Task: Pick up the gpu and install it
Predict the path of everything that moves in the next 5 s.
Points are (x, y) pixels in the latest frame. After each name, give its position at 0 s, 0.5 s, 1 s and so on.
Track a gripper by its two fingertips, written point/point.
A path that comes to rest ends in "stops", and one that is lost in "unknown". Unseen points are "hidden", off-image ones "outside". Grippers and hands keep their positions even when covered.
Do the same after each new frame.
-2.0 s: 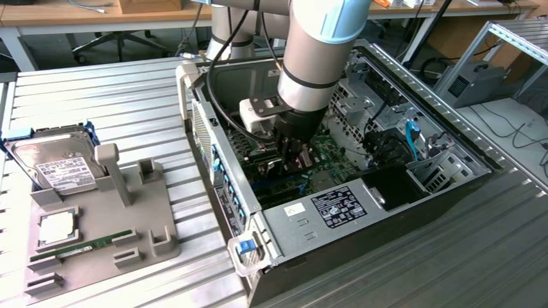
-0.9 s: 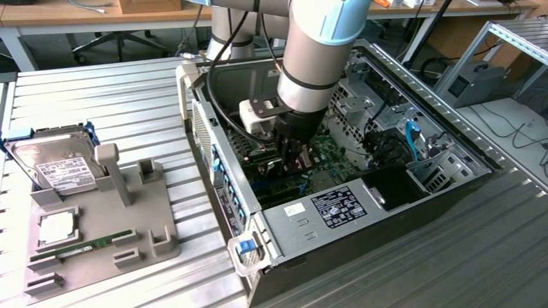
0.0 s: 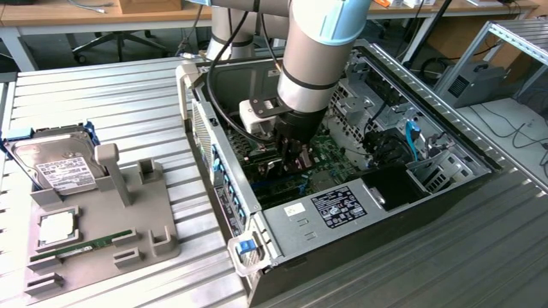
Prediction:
gripper: (280, 164)/(284, 171) (280, 164)/(284, 171) (280, 164)/(284, 171) (280, 164)/(284, 171) (280, 164)/(284, 171) (279, 160)/(286, 174) (277, 156)/(288, 177) (277, 153)/(289, 176) (278, 149)/(290, 172) (279, 145)/(291, 168) (279, 144)/(291, 167)

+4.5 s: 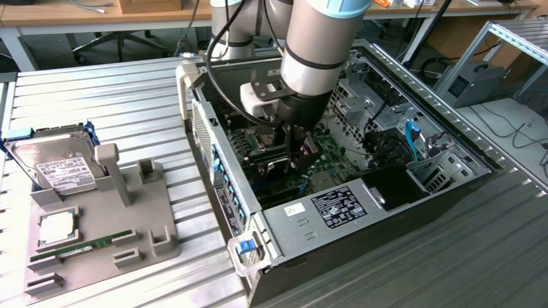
gripper: (279, 145)/(291, 168) (279, 144)/(291, 167) (279, 145)/(292, 168) (280, 148)/(293, 170) (280, 148)/(293, 171) (279, 146)/(294, 172) (278, 149)/(293, 175) (278, 149)/(293, 175) (279, 150)/(292, 174) (281, 156)/(289, 170) (282, 157)/(288, 169)

